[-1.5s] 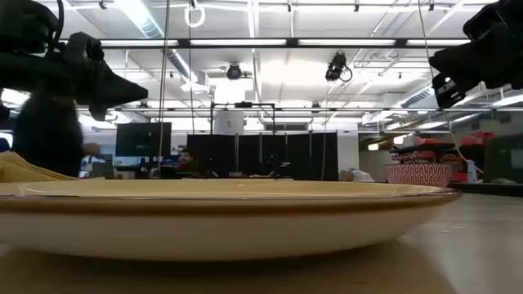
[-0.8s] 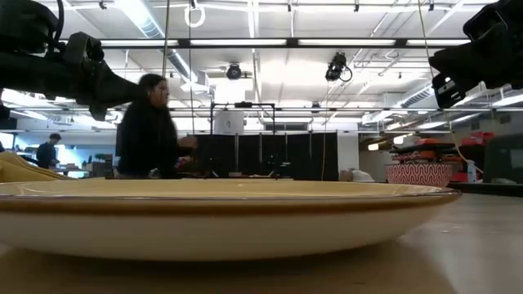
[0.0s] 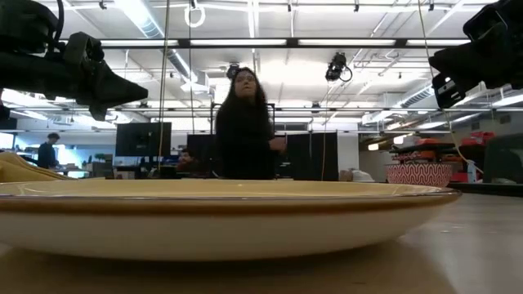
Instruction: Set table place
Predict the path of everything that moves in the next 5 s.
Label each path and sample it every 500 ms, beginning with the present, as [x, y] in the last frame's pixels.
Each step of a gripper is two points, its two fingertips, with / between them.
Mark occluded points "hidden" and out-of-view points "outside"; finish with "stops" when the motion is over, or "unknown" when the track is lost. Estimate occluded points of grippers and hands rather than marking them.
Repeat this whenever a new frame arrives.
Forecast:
robot's left gripper: [146, 95]/[146, 94] [146, 95]/[146, 94] [146, 95]/[146, 94] [146, 95]/[146, 94] [146, 95]/[146, 94] [146, 95]/[146, 94] [147, 84]/[147, 83] [147, 75]/[147, 73] stops
robot's right gripper: [435, 60]/[430, 64] [435, 60]/[430, 64] [435, 60]/[430, 64] [435, 60]/[430, 64] outside outside outside outside outside outside outside

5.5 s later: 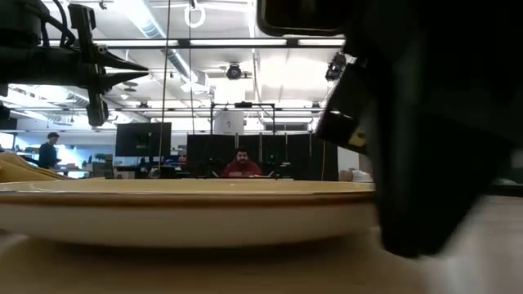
cream plate with brown rim: [188, 212] [179, 202] [169, 196] [162, 193] stops
yellow cloth napkin: [28, 190] [28, 190] [28, 190] [28, 190] [28, 190] [28, 190] [28, 190] [28, 190] [28, 190] [28, 190] [38, 185]
robot's left gripper: [146, 74]/[146, 71] [146, 72]/[145, 70] [140, 65]/[140, 64] [138, 64]/[138, 62] [114, 58]/[114, 58] [77, 88]/[77, 88] [85, 49]/[85, 49] [49, 64]/[49, 64] outside outside [9, 191]/[9, 191]
robot's right gripper: [409, 249]/[395, 251] [300, 228]/[299, 229] [280, 226]/[280, 226] [263, 219]/[263, 219] [303, 145]/[303, 146] [302, 78]/[302, 79] [307, 86]/[307, 88] [310, 91]/[311, 93] [311, 91]/[312, 92] stops

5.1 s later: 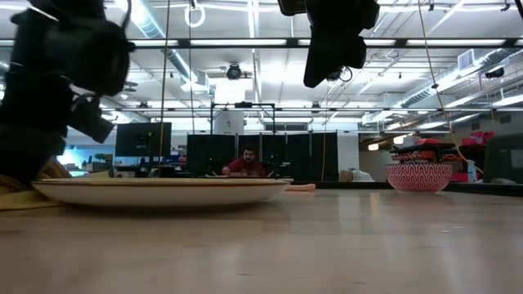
yellow cloth napkin: [39, 185] [50, 179] [60, 174] [70, 176] stops
robot's left gripper: [16, 191]/[16, 191] [64, 190]/[64, 190] [94, 188]/[95, 188] [133, 168]/[133, 168] [122, 151]/[122, 151] [105, 105]/[105, 105] [42, 98]/[42, 98] [80, 81]/[80, 81] [90, 75]/[90, 75] stops
robot's right gripper: [311, 86]/[312, 88] [306, 83]/[307, 85] [306, 83]/[307, 85] [306, 83]/[307, 85] [306, 83]/[307, 85] [315, 89]/[316, 90] [344, 93]/[345, 95] [338, 50]/[339, 51] [375, 52]/[376, 53] [405, 70]/[407, 70] [436, 119]/[447, 119]

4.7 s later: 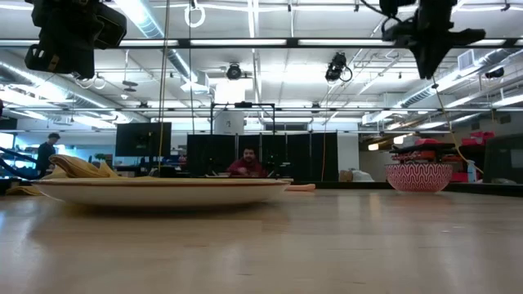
red and white patterned bowl: [419, 177] [419, 177] [419, 177] [419, 177] [419, 177] [419, 177] [416, 174] [409, 159] [359, 74] [301, 9] [239, 59]
robot's right gripper: [423, 79]/[428, 79] [438, 144]/[449, 144] [445, 160]/[456, 160] [441, 161]/[451, 161] [440, 169]/[450, 169] [440, 178]/[449, 177] [443, 178]/[444, 178] [432, 157]/[433, 157] [372, 64]/[373, 65] [309, 8]/[309, 9] [261, 85]/[262, 86]

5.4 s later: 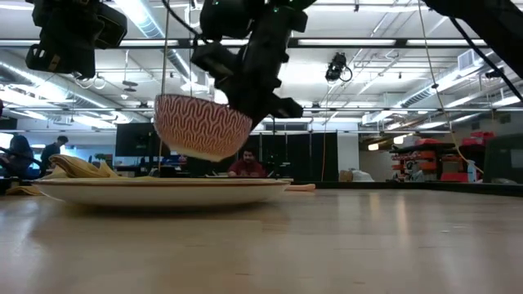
red and white patterned bowl: [202, 127] [181, 147] [184, 149] [185, 152] [181, 155] [177, 159] [173, 162] stops
robot's right gripper: [234, 141]/[236, 142] [219, 160]/[220, 161] [224, 162]/[226, 163] [224, 162]/[226, 163] [223, 162]/[226, 163] [219, 171]/[222, 172] [209, 167]/[217, 171] [207, 167]/[215, 170] [202, 159]/[210, 163] [213, 155]/[221, 159] [215, 124]/[223, 128]

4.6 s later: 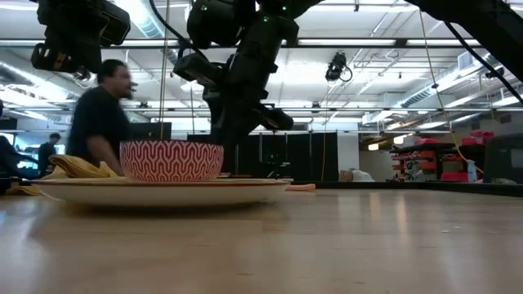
utensil with pink handle: [279, 187] [279, 187] [279, 187] [279, 187] [279, 187] [279, 187] [279, 187] [279, 187] [283, 187] [283, 179] [280, 168]
robot's right gripper: [214, 154]/[223, 157] [218, 113]/[226, 118] [267, 10]/[270, 16] [300, 23]/[303, 26] [300, 135]/[302, 136] [276, 159]/[276, 159] [290, 167]/[292, 169] [290, 178]/[292, 179] [299, 190]/[300, 190] [299, 190]/[301, 190] [297, 181]/[298, 181]

